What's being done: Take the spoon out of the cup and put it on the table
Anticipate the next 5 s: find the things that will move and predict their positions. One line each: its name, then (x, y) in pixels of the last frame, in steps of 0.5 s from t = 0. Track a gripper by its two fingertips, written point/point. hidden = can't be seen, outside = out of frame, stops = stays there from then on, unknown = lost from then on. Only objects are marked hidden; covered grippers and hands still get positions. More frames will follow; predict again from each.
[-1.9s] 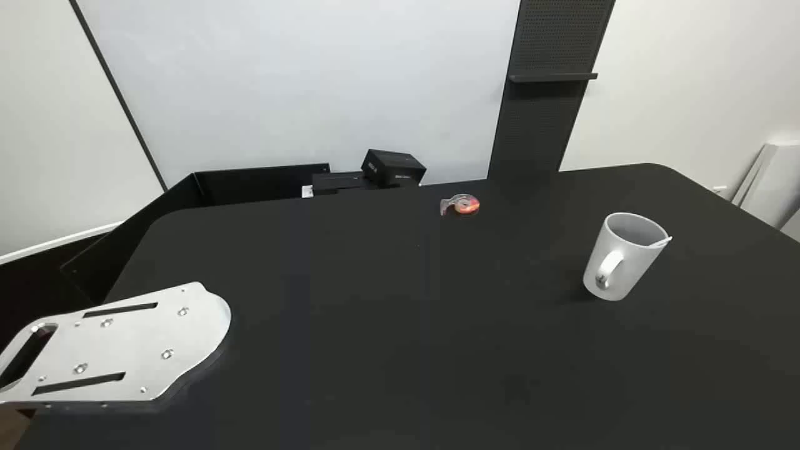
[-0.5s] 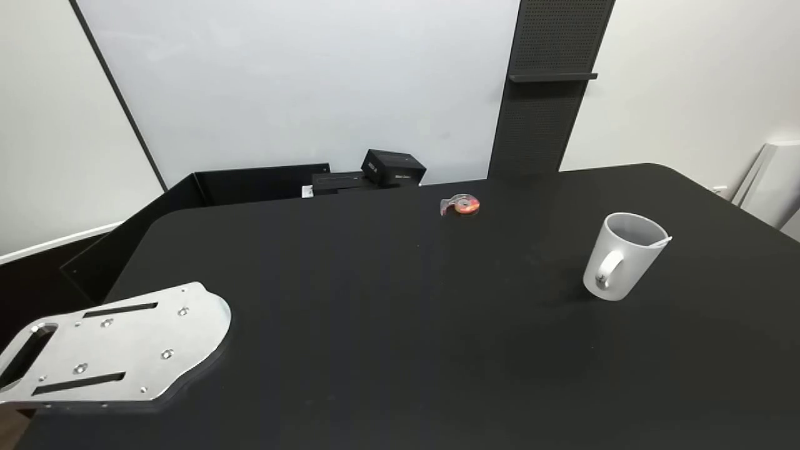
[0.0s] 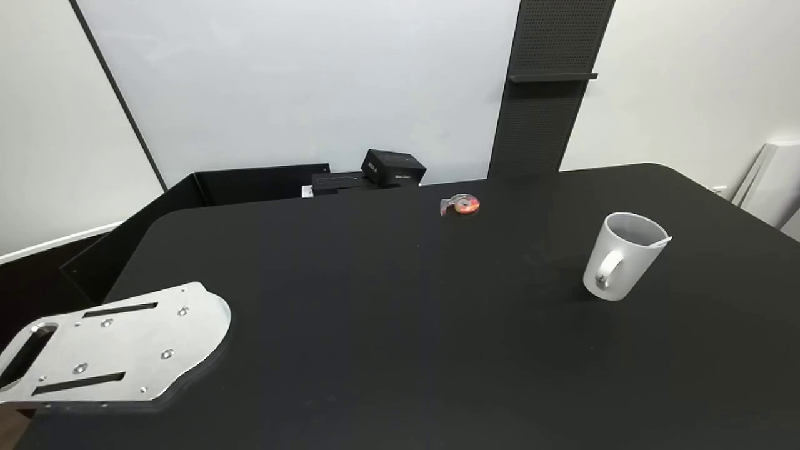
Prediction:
gripper: outside outside outside/(733, 89) (761, 167)/(689, 134) (714, 184)/(649, 151) (705, 209)/(639, 172) (699, 215)/(632, 178) (709, 217)/(642, 183) (708, 223)/(643, 188) (707, 233)/(643, 198) (701, 240)/(640, 205)

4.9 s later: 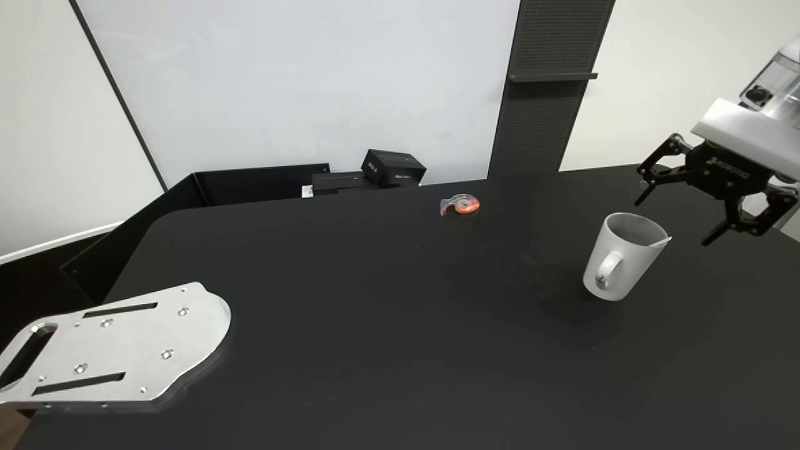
white plastic spoon: (632, 256) (632, 256) (632, 256) (629, 254) (629, 252) (628, 240) (628, 198) (629, 155) (605, 170) (574, 199) (544, 229)
gripper: (702, 239)/(640, 204) (697, 245)/(636, 210) (678, 244)/(634, 218) (659, 237)/(646, 230) (661, 226)/(659, 225) (658, 213)/(656, 212) (650, 173)/(648, 172) (659, 111)/(657, 110) (642, 123)/(639, 122) (587, 148)/(585, 146) (574, 214)/(572, 212)

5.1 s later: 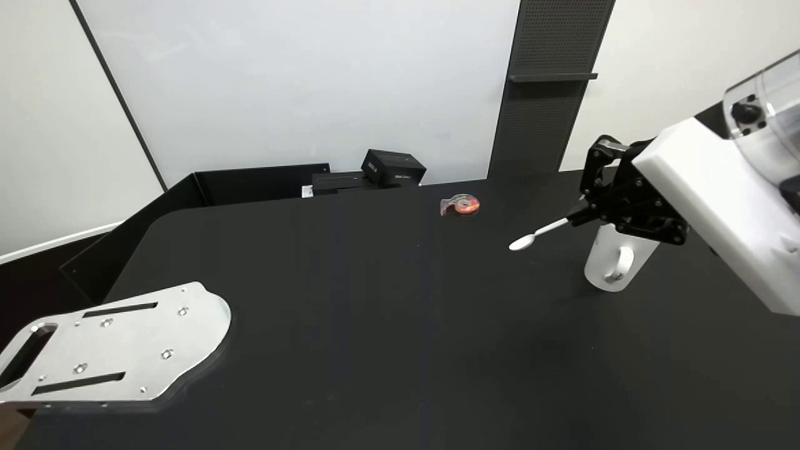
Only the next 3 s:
white plastic spoon: (540, 233) (527, 261) (515, 290) (501, 317) (500, 325) stops
gripper: (575, 217)/(573, 215) (571, 240)/(569, 238) (551, 272)/(550, 271) (554, 303)/(530, 282) (621, 334)/(557, 296) (690, 290)/(610, 279) (700, 281)/(619, 278)

